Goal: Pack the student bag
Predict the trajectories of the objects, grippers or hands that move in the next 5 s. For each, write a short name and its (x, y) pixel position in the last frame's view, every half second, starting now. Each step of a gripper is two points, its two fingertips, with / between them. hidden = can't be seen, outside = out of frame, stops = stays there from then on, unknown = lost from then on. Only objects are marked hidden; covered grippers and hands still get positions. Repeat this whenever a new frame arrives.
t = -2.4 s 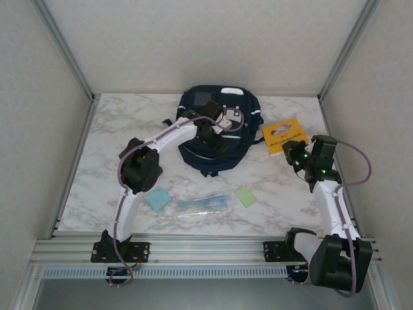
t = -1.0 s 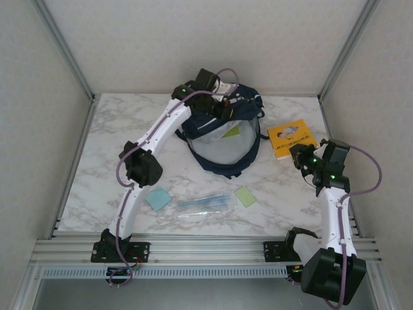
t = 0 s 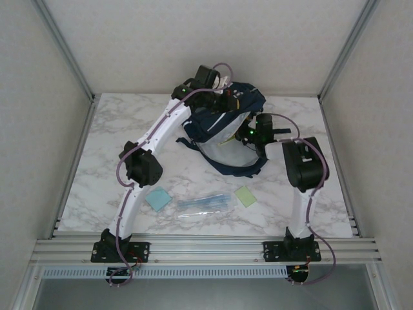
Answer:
left gripper: (236, 107)/(237, 105) (236, 108)/(238, 106) (237, 113)/(239, 110) (214, 121)/(214, 118) (187, 122)/(188, 120) (188, 128)/(189, 125) (188, 135)/(189, 133) (189, 135)/(190, 133) (189, 136)/(190, 134) (188, 138)/(189, 135) (185, 139)/(187, 136)
right gripper: (235, 133)/(237, 137) (238, 133)/(242, 143) (245, 134)/(261, 156) (253, 148)/(261, 157) (248, 155)/(257, 164) (247, 152)/(256, 161) (248, 140)/(258, 150) (227, 145)/(235, 154) (202, 151)/(205, 163) (193, 150)/(195, 164) (202, 157)/(203, 169)

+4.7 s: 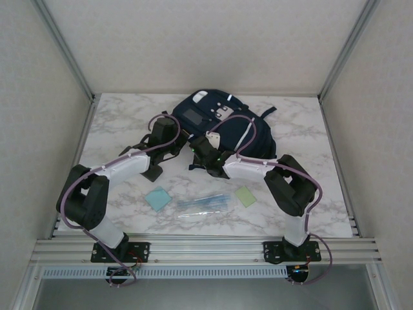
navy blue backpack: (226, 127) (224, 127) (222, 128) (220, 127) (213, 124) (209, 124) (209, 126) (208, 126) (206, 125) (201, 125) (202, 125)
left gripper: (187, 138)/(188, 135) (184, 139)/(186, 137) (182, 137)/(183, 134) (181, 122)/(182, 120) (179, 139)/(187, 128) (181, 156)/(190, 142) (185, 156)/(192, 147) (182, 150)/(187, 145) (165, 143)/(180, 128) (173, 170)/(181, 159) (179, 166)/(183, 161)
right gripper: (192, 150)/(194, 164) (208, 162)/(209, 172) (224, 168)/(224, 176) (223, 168)/(225, 175) (202, 162)/(208, 167) (204, 160)/(212, 163) (225, 161)/(233, 163) (230, 163)/(238, 164) (203, 168)/(209, 169) (187, 163)/(194, 165) (206, 168)/(211, 168)

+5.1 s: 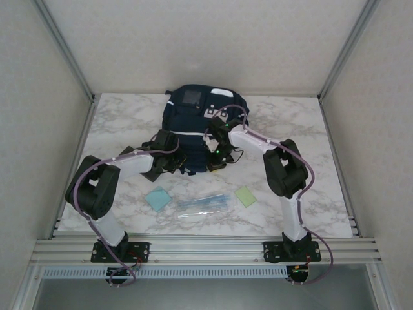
left gripper: (181, 165)/(184, 161) (179, 163)/(182, 160) (179, 161)/(181, 159) (178, 161)/(181, 158) (172, 164)/(183, 154) (174, 155)/(189, 141) (177, 143)/(193, 130) (173, 142)/(188, 128) (169, 139)/(185, 126) (166, 133)/(182, 121) (166, 132)/(181, 120)
right gripper: (210, 169)/(214, 169) (233, 149)/(237, 150) (237, 142)/(241, 143) (238, 140)/(242, 141) (239, 126)/(242, 130) (231, 127)/(234, 130) (222, 133)/(226, 134) (223, 134)/(227, 135) (224, 135)/(227, 137) (222, 135)/(225, 140) (213, 133)/(215, 138)

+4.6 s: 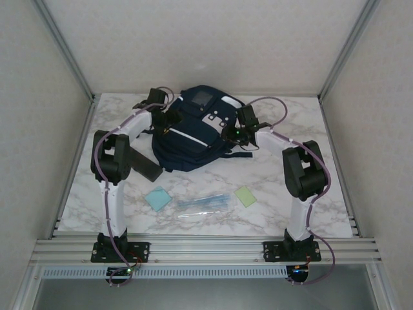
left gripper: (166, 132)/(181, 120) (166, 132)/(181, 120) (163, 130)/(178, 118) (163, 129)/(179, 117) (163, 129)/(179, 117) (163, 129)/(178, 116) (163, 129)/(179, 116) (163, 129)/(179, 116) (164, 128)/(179, 116) (164, 127)/(180, 115) (177, 139)/(188, 131)
right gripper: (222, 135)/(225, 140) (210, 132)/(212, 138) (206, 136)/(208, 142) (201, 146)/(204, 151) (203, 138)/(205, 143) (198, 143)/(201, 149) (205, 146)/(208, 149) (208, 147)/(212, 149) (202, 149)/(205, 153) (200, 154)/(206, 160) (209, 153)/(215, 158)

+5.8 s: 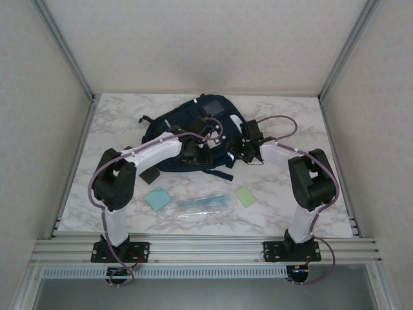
navy blue backpack: (195, 136) (195, 136) (195, 135) (196, 134) (197, 133) (198, 132) (202, 130) (204, 129) (204, 129) (206, 129) (210, 129)
left gripper: (201, 164)/(205, 164) (199, 164)/(203, 165) (201, 163)/(204, 164) (194, 163)/(197, 164) (188, 163)/(191, 164) (183, 162)/(186, 163) (188, 158)/(191, 159) (192, 156)/(195, 158) (192, 156)/(196, 158) stops
right gripper: (228, 148)/(231, 152) (229, 148)/(232, 152) (230, 148)/(232, 152) (232, 145)/(235, 149) (235, 142)/(237, 146) (237, 139)/(240, 143) (249, 131)/(256, 138) (229, 141)/(238, 156) (216, 148)/(222, 159) (220, 148)/(224, 155) (227, 147)/(230, 151)

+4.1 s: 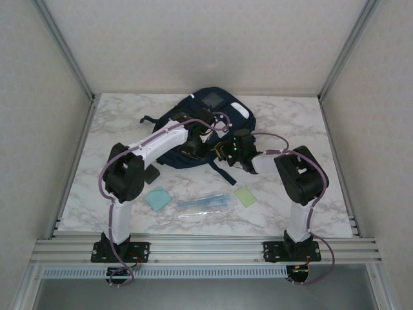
navy blue backpack: (204, 129) (207, 129) (210, 129) (212, 129) (213, 129) stops
left gripper: (192, 156)/(196, 158) (194, 156)/(197, 158) (197, 157)/(200, 158) (201, 159)/(204, 160) (203, 160)/(206, 160) (208, 159)/(211, 160) (212, 159)/(216, 159) (213, 162)/(217, 163) (213, 162)/(216, 164) (206, 160)/(209, 161) (201, 157)/(204, 158)
right gripper: (214, 149)/(219, 158) (222, 148)/(225, 154) (228, 147)/(230, 151) (231, 146)/(233, 150) (233, 146)/(235, 150) (233, 146)/(235, 150) (236, 145)/(237, 149) (236, 145)/(238, 149) (236, 145)/(238, 149) (236, 145)/(238, 149) (239, 143)/(241, 147)

